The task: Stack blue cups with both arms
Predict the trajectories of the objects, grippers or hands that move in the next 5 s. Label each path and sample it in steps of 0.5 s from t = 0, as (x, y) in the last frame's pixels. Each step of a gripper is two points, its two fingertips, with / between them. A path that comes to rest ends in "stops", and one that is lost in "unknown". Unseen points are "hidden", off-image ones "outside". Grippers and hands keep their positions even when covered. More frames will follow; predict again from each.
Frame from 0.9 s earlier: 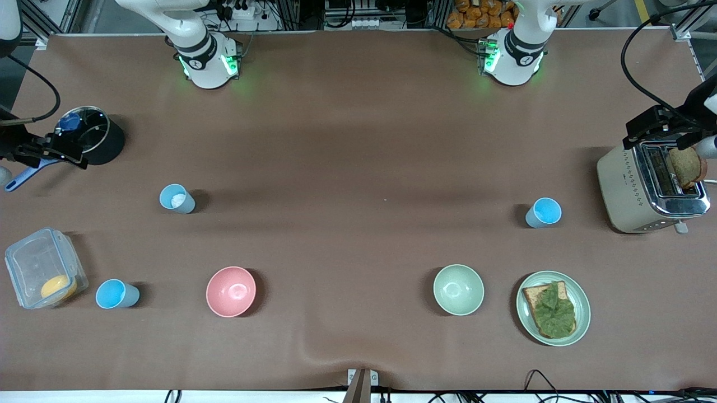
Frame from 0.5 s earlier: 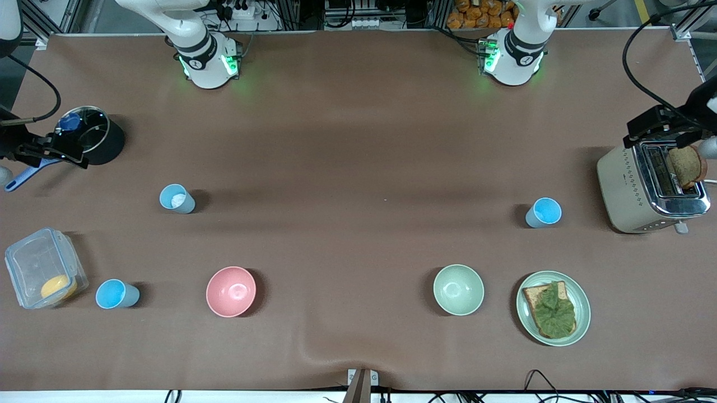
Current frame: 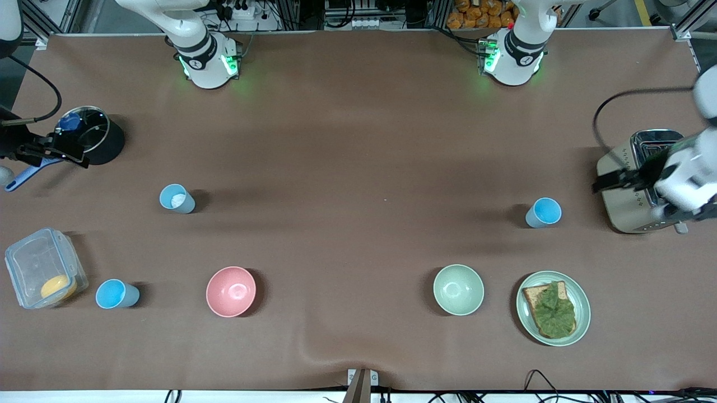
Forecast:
pale blue cup: (177, 199) (177, 199) (177, 199) (177, 199) (177, 199) (177, 199) (177, 199) (177, 199) (203, 200) (265, 198) (299, 198)
bright blue cup: (543, 213) (543, 213) (543, 213) (543, 213) (543, 213) (543, 213) (542, 212) (546, 216) (561, 218) (565, 218) (548, 217)
robot's left gripper: (595, 190)/(632, 188) (563, 205)/(595, 203) (549, 212)/(579, 210) (539, 216)/(568, 214) (541, 217)/(570, 215) (543, 214)/(569, 212) (544, 212)/(557, 211) (554, 216)/(555, 216) (577, 217)/(578, 217) (582, 219)/(583, 219) (566, 219)/(567, 219)
robot's right gripper: (42, 163)/(86, 164) (69, 168)/(110, 167) (102, 170)/(139, 169) (137, 182)/(170, 179) (182, 180)/(213, 178) (174, 190)/(204, 189) (180, 191)/(199, 190) (186, 190)/(188, 190) (205, 193)/(207, 193) (293, 188)/(295, 189) (335, 194)/(337, 195)

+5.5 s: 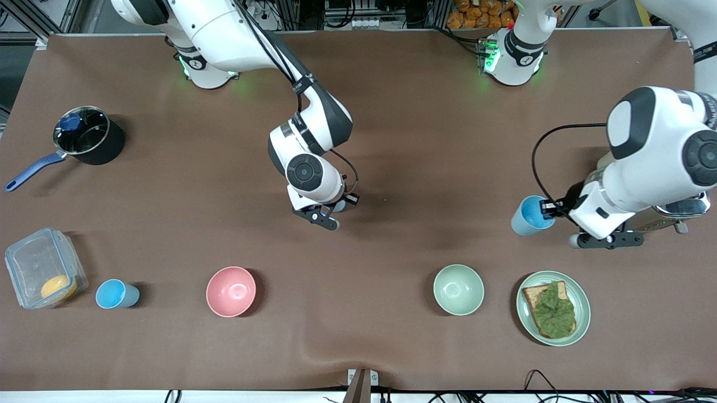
bright blue cup: (532, 216) (484, 204) (431, 191) (376, 188) (343, 188) (335, 187) stops
robot's left gripper: (546, 216)/(547, 216) (505, 207)/(507, 206) (441, 187)/(442, 187) (386, 183)/(387, 183) (353, 183)/(354, 182) (341, 180)/(343, 180) (343, 182)/(344, 182) (345, 198)/(363, 195) (459, 221)/(496, 207) (578, 198)/(623, 191) (596, 181)/(644, 176)
robot's right gripper: (341, 195)/(344, 196) (331, 193)/(354, 203) (276, 193)/(307, 206) (195, 195)/(231, 202) (111, 174)/(149, 179) (55, 146)/(96, 149) (44, 154)/(89, 156) (42, 164)/(87, 166) stops

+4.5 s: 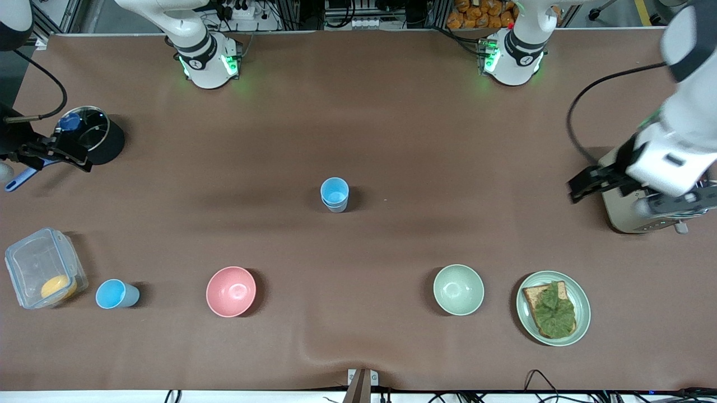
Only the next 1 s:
robot's left gripper: (576, 199)/(621, 192) (595, 181)/(644, 177) (596, 162)/(642, 158)

